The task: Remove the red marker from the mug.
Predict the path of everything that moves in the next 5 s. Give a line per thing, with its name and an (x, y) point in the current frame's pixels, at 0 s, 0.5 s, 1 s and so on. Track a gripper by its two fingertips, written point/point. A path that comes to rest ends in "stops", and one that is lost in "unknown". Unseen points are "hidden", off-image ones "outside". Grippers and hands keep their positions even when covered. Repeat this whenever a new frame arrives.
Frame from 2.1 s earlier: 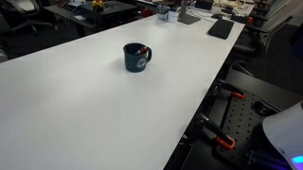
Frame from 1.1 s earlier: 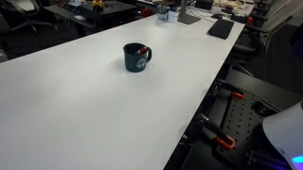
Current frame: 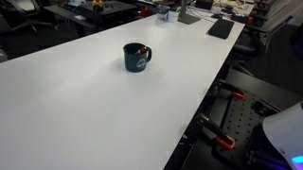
gripper: outside outside outside outside outside outside outside outside outside outside (179, 7)/(160, 10)

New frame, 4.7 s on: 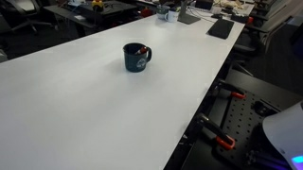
gripper: (184, 2)/(165, 4) (179, 7)/(160, 11) (174, 9)/(155, 13) (163, 17)/(143, 22) (161, 20)/(142, 25) (158, 27)/(140, 33) (156, 29)/(138, 35) (151, 36)/(134, 43) (152, 37)/(135, 44) (153, 39)/(136, 46) (153, 40)/(136, 47)

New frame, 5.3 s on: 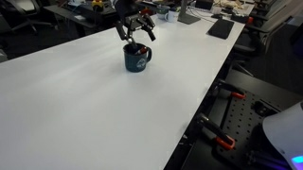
gripper: (153, 41)/(137, 48) (156, 41)/(141, 48) (156, 41)/(141, 49) (153, 44)/(139, 52) (152, 45)/(138, 53) (152, 45)/(138, 53) (151, 48)/(142, 54) (150, 50)/(146, 52) (149, 49)/(146, 51) (149, 49)/(146, 51) (144, 45)/(141, 46)

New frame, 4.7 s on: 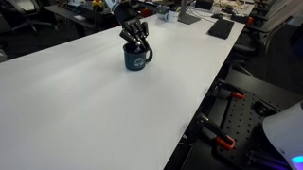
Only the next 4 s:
red-capped marker: (136, 51) (133, 46) (129, 39) (125, 31) (123, 29) (120, 45) (124, 59) (125, 61) (127, 62)
gripper: (147, 48)/(144, 50) (141, 41)/(138, 42) (135, 32)/(132, 33) (129, 21)/(125, 22) (129, 18)/(125, 20) (125, 37)/(121, 39) (128, 52)/(125, 54) (130, 57)/(127, 59) (131, 56)/(124, 61)

